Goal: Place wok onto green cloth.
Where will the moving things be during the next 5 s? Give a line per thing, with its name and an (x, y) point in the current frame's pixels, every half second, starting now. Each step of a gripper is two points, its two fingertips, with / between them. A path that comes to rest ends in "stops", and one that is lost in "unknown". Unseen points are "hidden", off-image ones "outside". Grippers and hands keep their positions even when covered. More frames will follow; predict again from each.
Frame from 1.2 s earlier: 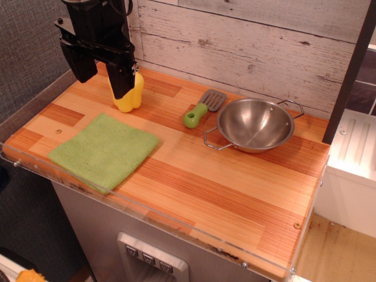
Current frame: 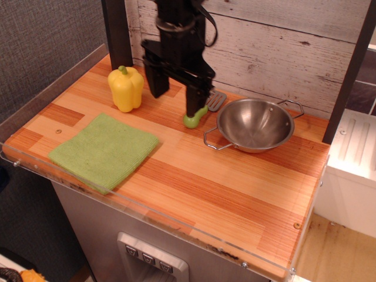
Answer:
steel wok: (255, 125) (255, 125) (255, 126) (257, 127) (263, 136) (215, 102) (144, 105) (81, 119) (81, 132) (93, 133) (97, 137)
black robot gripper: (160, 94)/(193, 114) (187, 97)/(220, 114) (207, 111)/(234, 126) (219, 122)/(234, 130) (229, 123)/(235, 127) (179, 92)/(186, 96) (111, 95)/(117, 99) (52, 109)/(57, 112) (55, 120)/(61, 124) (68, 119)/(74, 124) (72, 123)/(78, 128)

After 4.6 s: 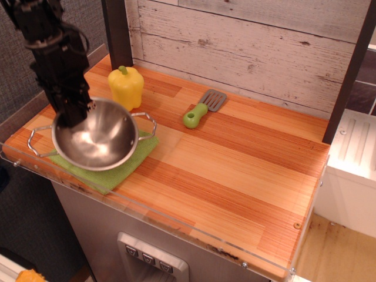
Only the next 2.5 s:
black robot gripper: (70, 120)/(76, 125) (72, 124)/(79, 129) (69, 124)/(85, 133) (65, 124)/(92, 138) (65, 95)/(100, 114) (101, 81)/(140, 99)

